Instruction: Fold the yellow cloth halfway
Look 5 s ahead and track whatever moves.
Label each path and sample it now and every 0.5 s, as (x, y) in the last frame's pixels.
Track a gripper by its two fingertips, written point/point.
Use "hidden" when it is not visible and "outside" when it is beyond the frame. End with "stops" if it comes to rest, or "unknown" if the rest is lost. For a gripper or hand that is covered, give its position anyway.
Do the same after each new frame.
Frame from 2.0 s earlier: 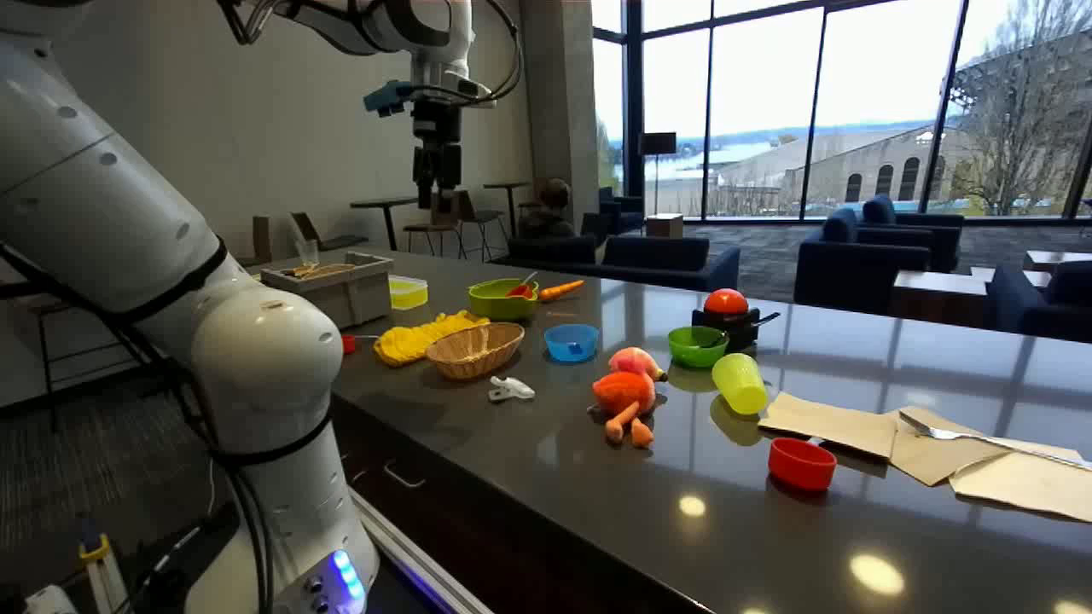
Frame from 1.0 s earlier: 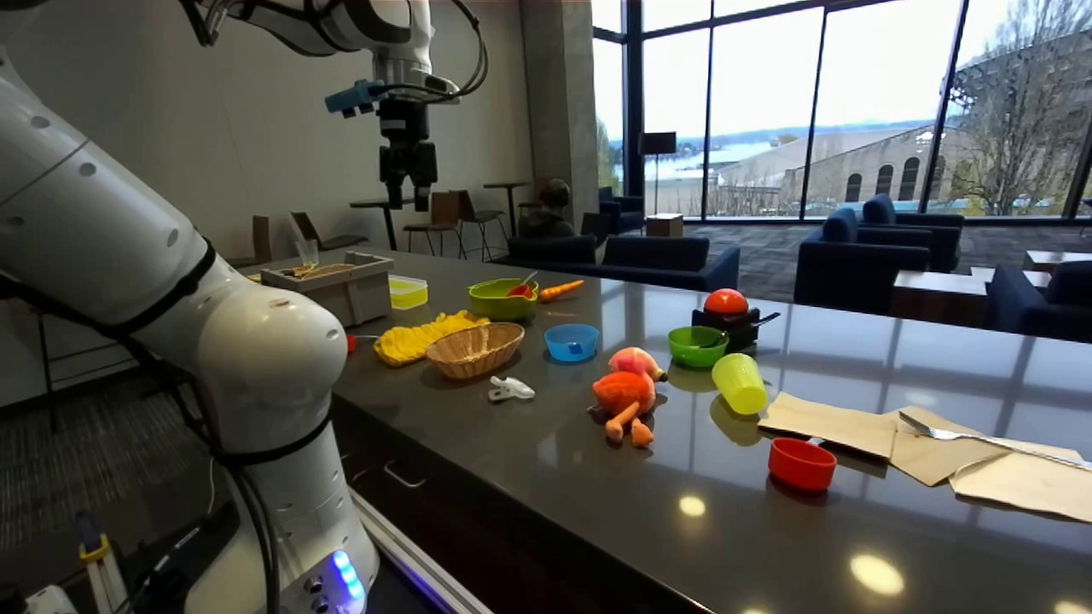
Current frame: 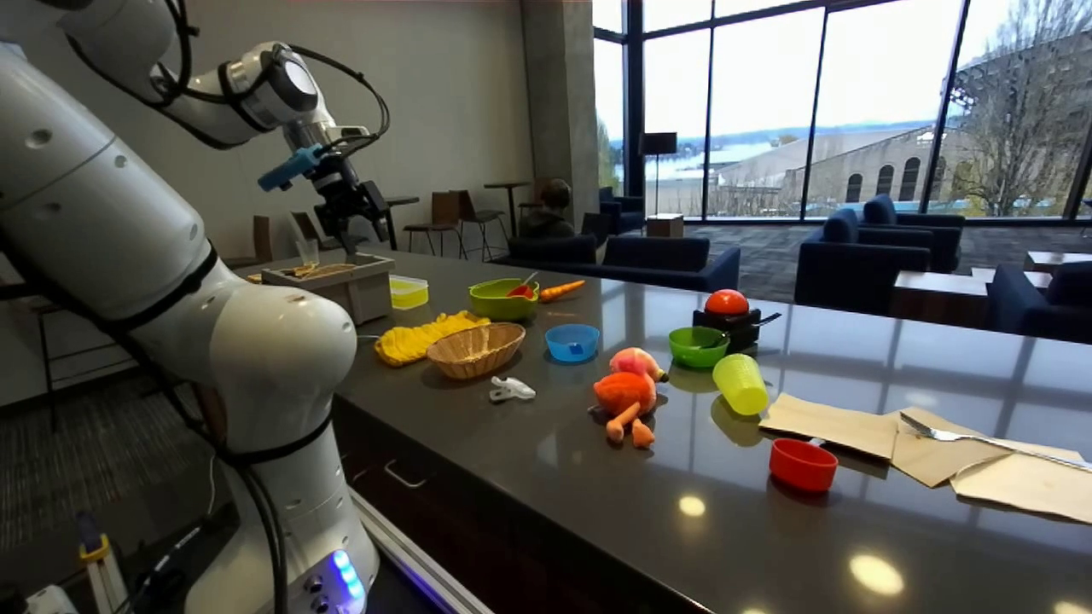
gripper: (385, 242)/(354, 254) (409, 283)/(380, 298) (342, 278)/(304, 286) (348, 284)/(321, 286) (369, 308)/(352, 303) (407, 332)/(391, 325) (412, 330)/(391, 325) (394, 322)/(370, 320) (417, 320)/(396, 326) (397, 335)/(378, 335) (394, 336)/(377, 334)

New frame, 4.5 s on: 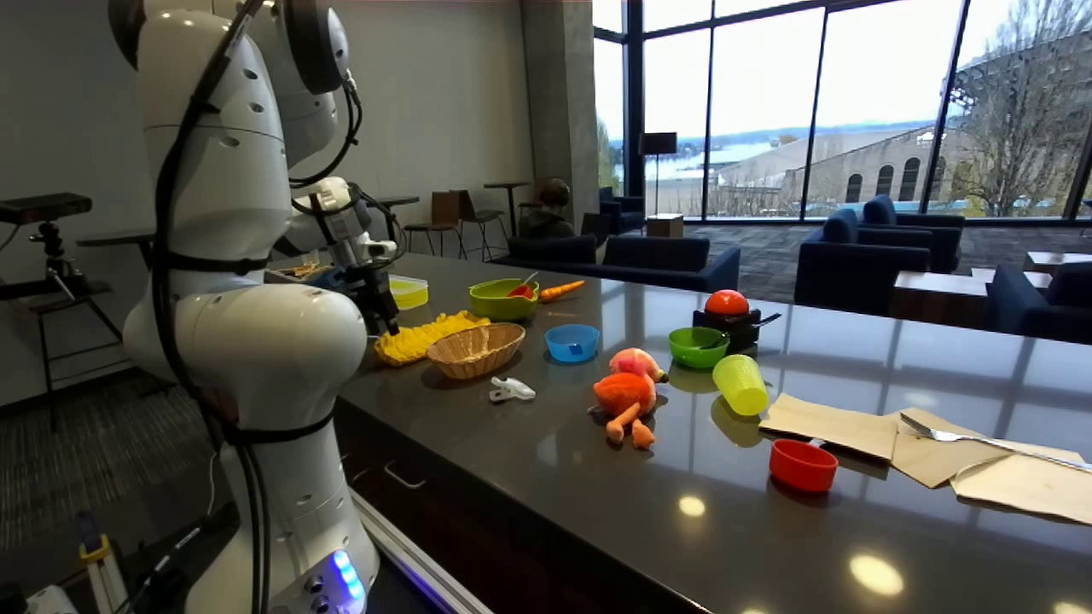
yellow cloth: (427, 336) (427, 336) (427, 336) (427, 336) (427, 336) (427, 336) (427, 336) (430, 335) (441, 330) (455, 324) (462, 321)
gripper: (395, 334)/(377, 334) (394, 337)/(377, 336) (396, 355)/(381, 353) (385, 327)/(369, 319) (393, 298)/(375, 286) (399, 330)/(384, 319) (405, 356)/(394, 345) (402, 359)/(398, 354) (433, 337)/(431, 335) (455, 326)/(454, 325) (462, 333)/(461, 332)

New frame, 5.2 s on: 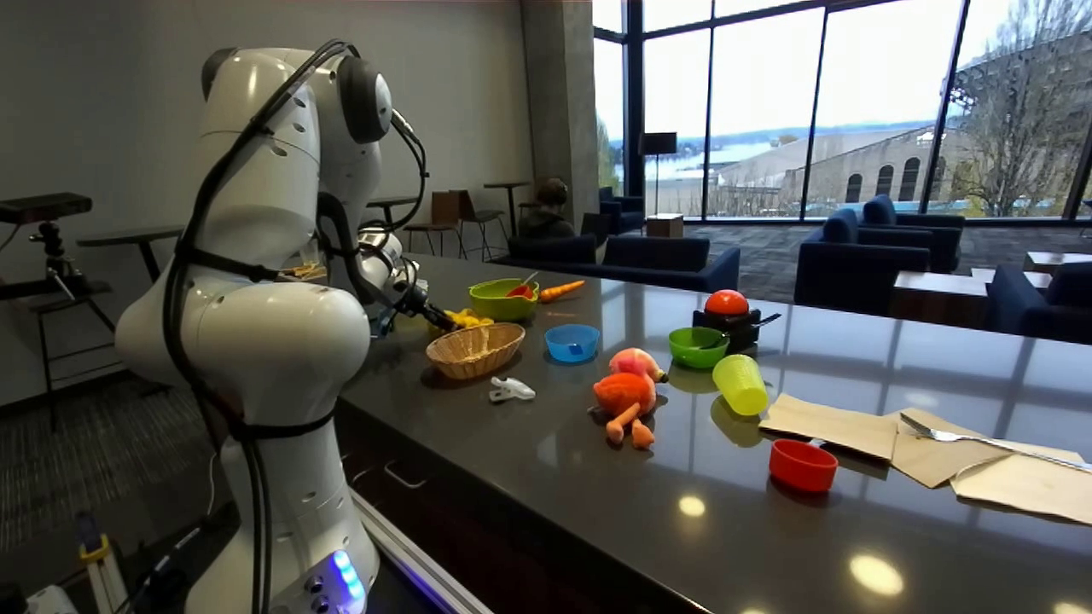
yellow cloth: (464, 321) (470, 315) (475, 310) (474, 308) (458, 315) (451, 321) (452, 321) (449, 322) (421, 334) (409, 336) (406, 334)
gripper: (463, 333)/(462, 332) (478, 317)/(476, 313) (487, 297)/(482, 290) (482, 289)/(479, 283) (426, 337)/(423, 329) (411, 341)/(409, 333) (416, 338)/(414, 333) (412, 337)/(412, 336) (376, 351)/(376, 351) (359, 346)/(359, 346) (380, 322)/(379, 321)

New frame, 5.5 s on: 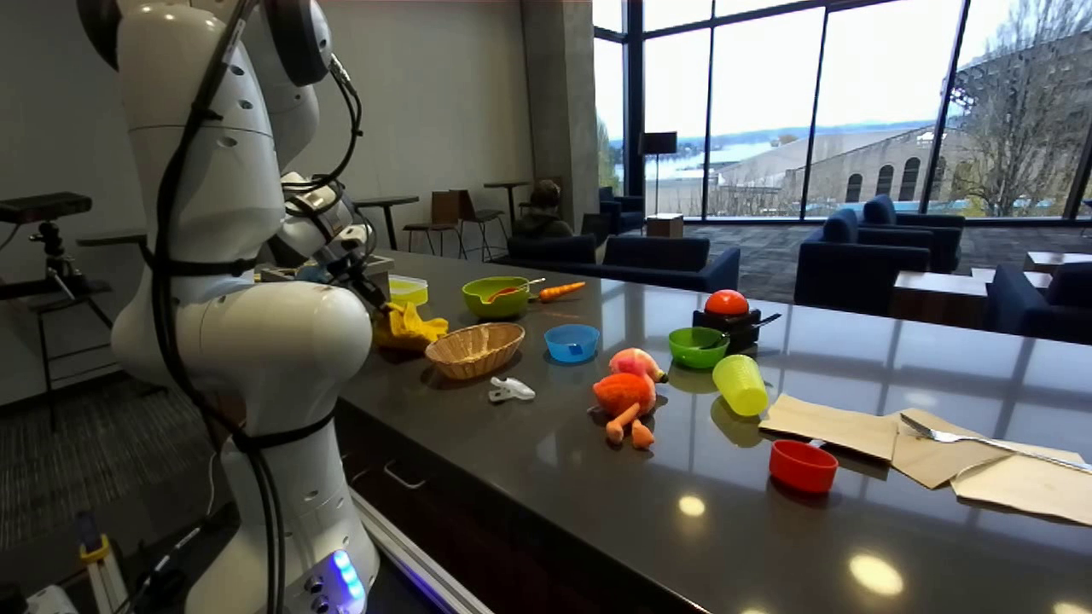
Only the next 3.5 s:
gripper: (388, 314)/(387, 314) (395, 314)/(394, 313) (409, 317)/(408, 316) (420, 326)/(417, 323) (428, 305)/(420, 296) (458, 270)/(450, 257) (485, 298)/(477, 282) (449, 298)/(442, 288)

